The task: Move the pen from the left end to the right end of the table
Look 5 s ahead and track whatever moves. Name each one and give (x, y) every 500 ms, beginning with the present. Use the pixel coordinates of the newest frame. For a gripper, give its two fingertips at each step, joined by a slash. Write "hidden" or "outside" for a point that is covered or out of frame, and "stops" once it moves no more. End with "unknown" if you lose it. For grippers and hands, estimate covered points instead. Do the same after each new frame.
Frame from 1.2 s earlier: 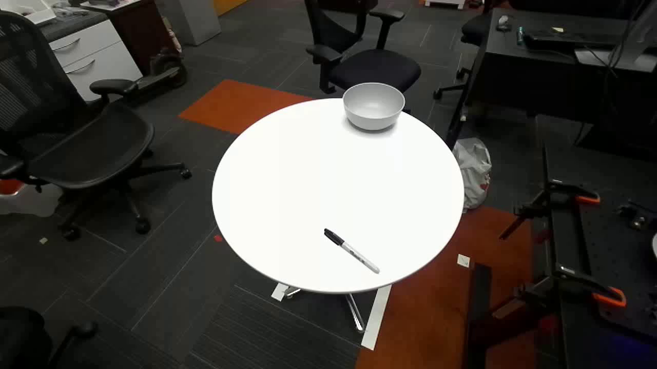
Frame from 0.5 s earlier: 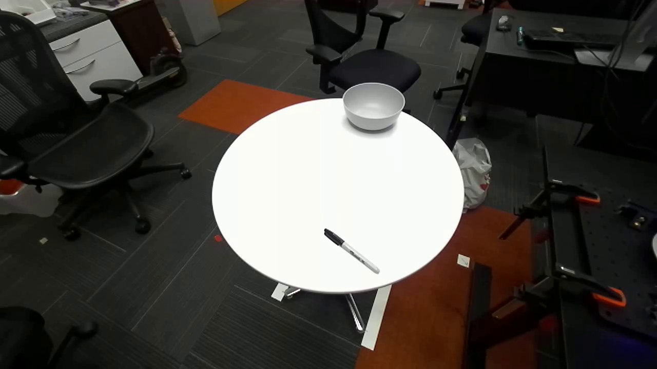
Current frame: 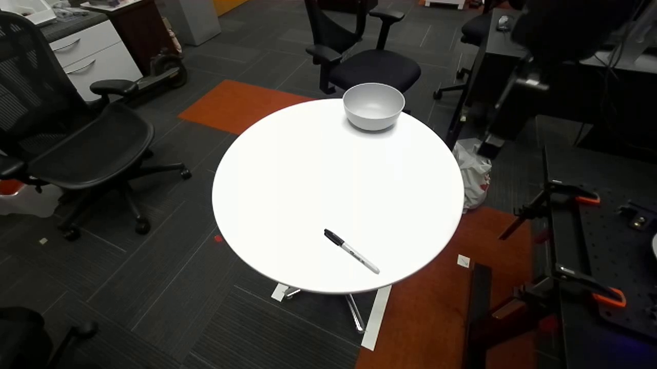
black and white marker pen: (351, 251) (351, 251) (351, 251) (351, 251) (351, 251) (353, 243) (354, 232) (360, 221) (406, 203) (432, 200) (439, 199)
gripper: (501, 118)/(487, 152) (408, 178)/(380, 212) (360, 197)/(326, 226) (350, 222)/(319, 253) (351, 228)/(322, 259) (344, 236)/(326, 255) (335, 241)/(330, 246) (350, 208)/(345, 212) (398, 190)/(393, 193) (426, 188)/(421, 190) (430, 184)/(424, 186)

